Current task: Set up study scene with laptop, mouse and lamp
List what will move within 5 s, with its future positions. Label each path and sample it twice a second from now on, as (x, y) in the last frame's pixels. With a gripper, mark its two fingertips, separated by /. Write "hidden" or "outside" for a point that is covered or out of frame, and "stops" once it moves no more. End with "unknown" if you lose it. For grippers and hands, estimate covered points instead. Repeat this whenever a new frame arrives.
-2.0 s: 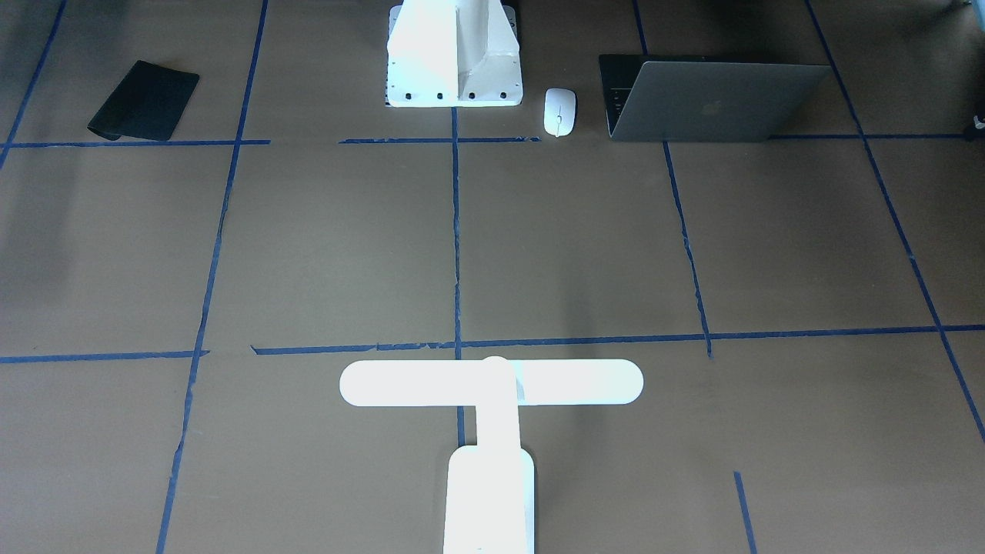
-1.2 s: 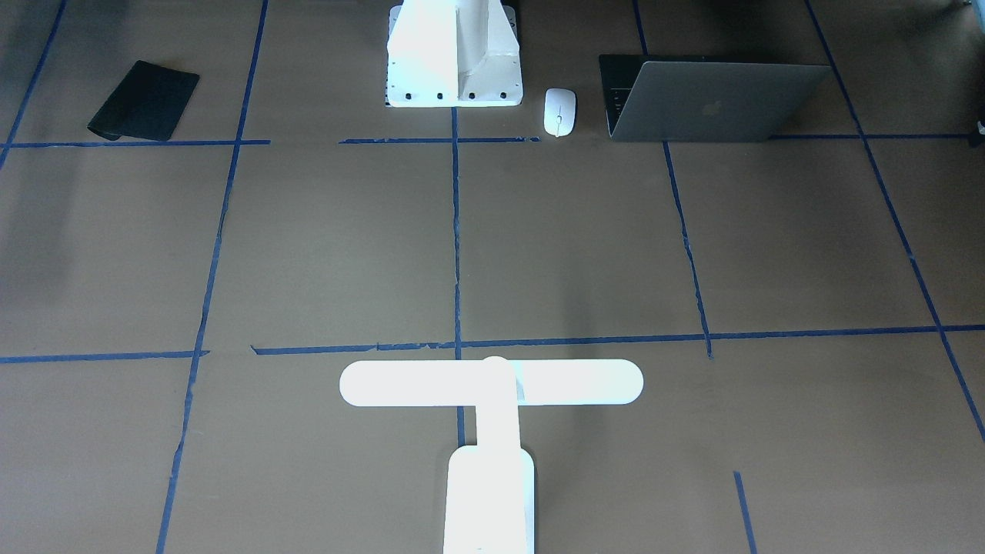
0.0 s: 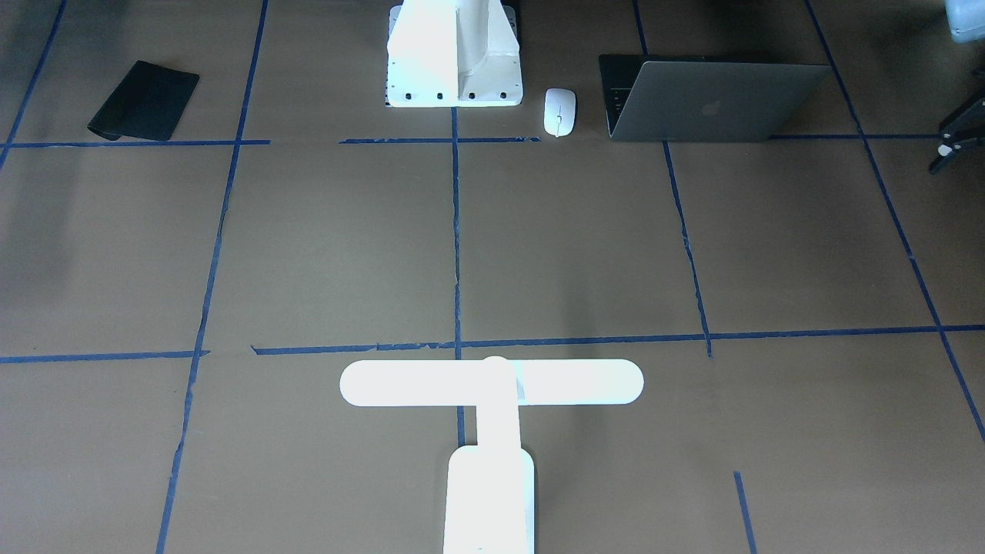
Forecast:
grey laptop: (703, 99) (703, 99) (703, 99) (703, 99) (703, 99) (703, 103) (703, 111) (703, 119) (701, 167) (671, 223) (628, 283)
robot's left gripper: outside/(935, 171) (861, 177)/(814, 128) (762, 97)/(741, 45) (727, 71)/(719, 19) (731, 84)/(724, 33) (730, 88)/(725, 59) (738, 89)/(738, 86) (740, 104)/(740, 101) (739, 148)/(739, 145) (697, 223)/(696, 220) (637, 325)/(636, 321)

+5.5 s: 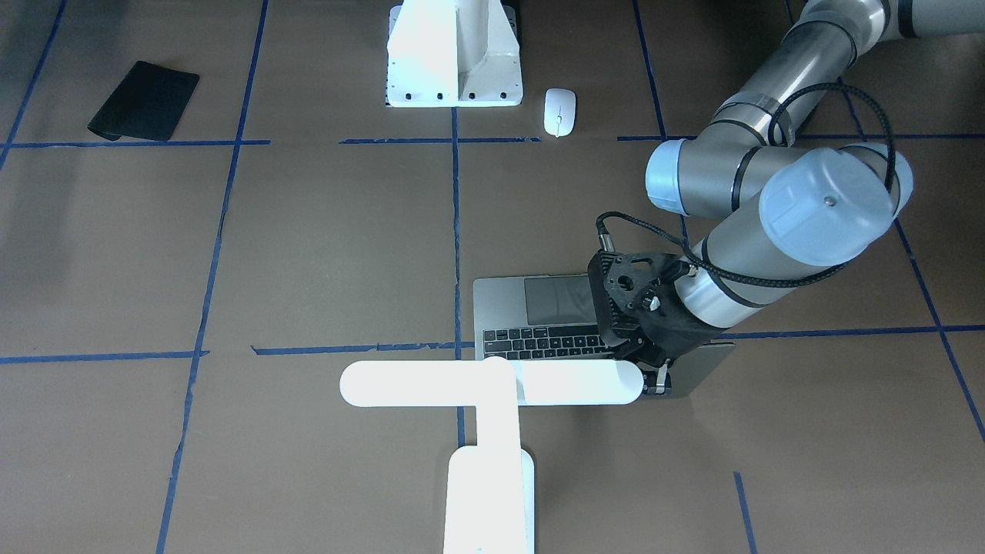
robot's left gripper: (601, 367)/(601, 362) (602, 381)/(597, 353) (679, 403)/(658, 330) (824, 381)/(784, 313) (911, 352)/(853, 302) (955, 313)/(895, 282) (955, 303)/(895, 275) stops
robot's right gripper: outside outside outside outside outside outside (51, 136)/outside (117, 121)/(67, 122) (127, 111)/(78, 110) (138, 111)/(94, 109) (130, 114)/(91, 111)

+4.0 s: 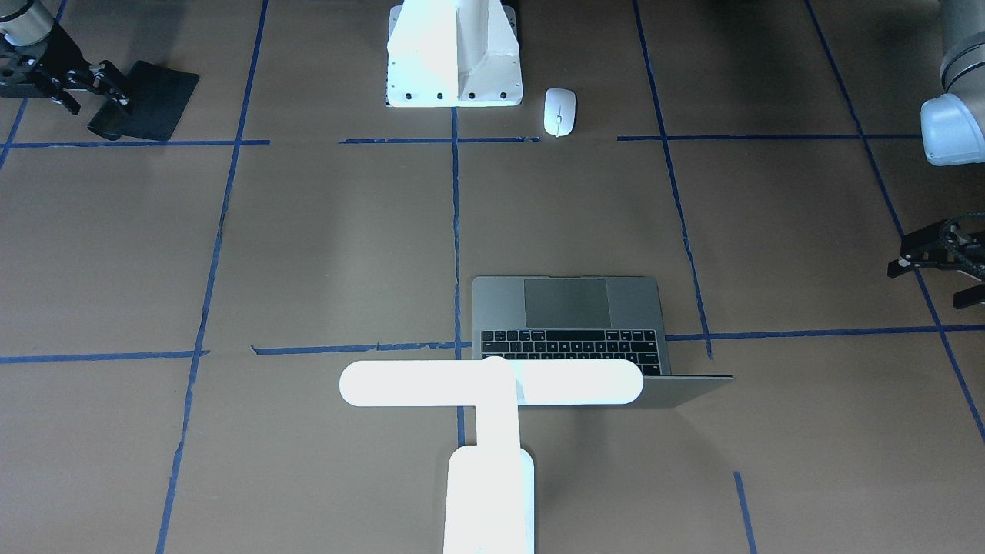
black mouse pad: (145, 102) (146, 101) (147, 100) (161, 111) (182, 126) (214, 158) (269, 222) (323, 286) (355, 319) (375, 335) (388, 346)
robot's right gripper: (127, 111)/(78, 110) (138, 111)/(94, 109) (130, 114)/(91, 111) (113, 116)/(112, 116) (130, 126)/(130, 126) (167, 166)/(166, 166) (211, 230)/(211, 230) (281, 299)/(280, 299) (334, 350)/(333, 350) (365, 362)/(364, 361) (351, 366)/(314, 357)

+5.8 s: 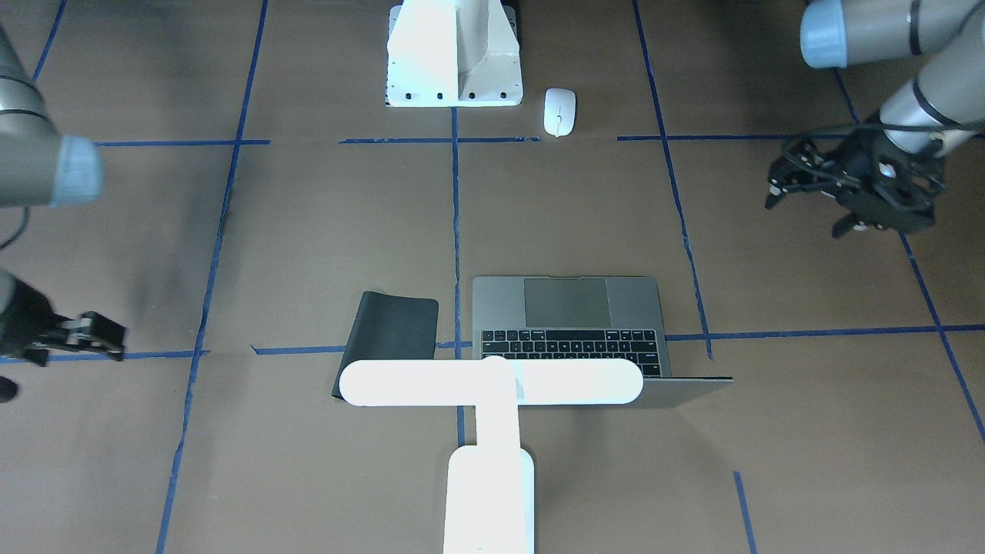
white computer mouse: (560, 111) (560, 111) (560, 111) (560, 111) (560, 111) (559, 111) (558, 111) (557, 111) (558, 113) (551, 119) (527, 143)
robot's left gripper: (833, 231)/(771, 204) (778, 171)/(718, 149) (710, 161)/(655, 145) (639, 138)/(590, 128) (605, 112)/(559, 104) (590, 103)/(546, 94) (573, 105)/(530, 96) (574, 109)/(535, 101) (574, 114)/(545, 109) (571, 109)/(541, 104) (550, 140)/(517, 133)
robot's right gripper: (122, 354)/(52, 359) outside outside outside stops

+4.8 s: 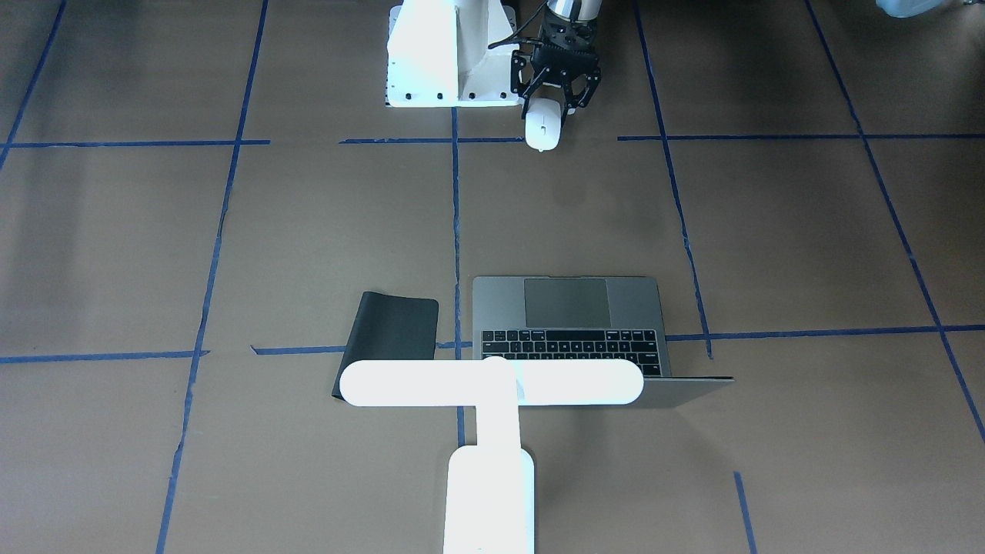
white computer mouse: (543, 125) (495, 180) (432, 242) (362, 306) (369, 328) (373, 335) stops
robot's left gripper: (559, 124)/(526, 117) (519, 178)/(484, 172) (442, 236)/(405, 232) (386, 295)/(348, 292) (392, 329)/(354, 326) (396, 331)/(356, 328) (401, 330)/(344, 323) (421, 325)/(362, 318) (508, 269)/(450, 258) (637, 229)/(578, 211) (822, 226)/(756, 205)

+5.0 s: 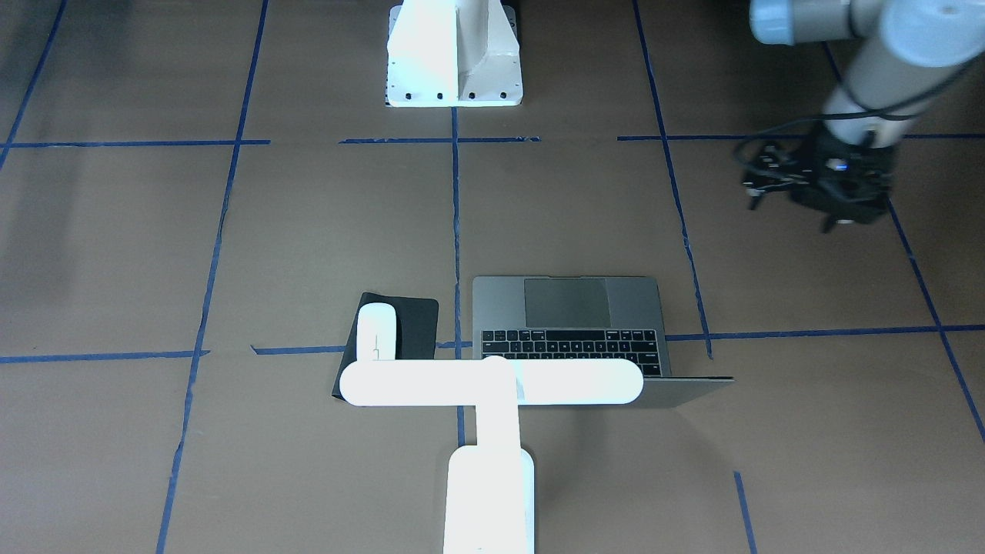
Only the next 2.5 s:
robot's left gripper: (822, 226)/(756, 205) outside/(934, 176) outside outside stops

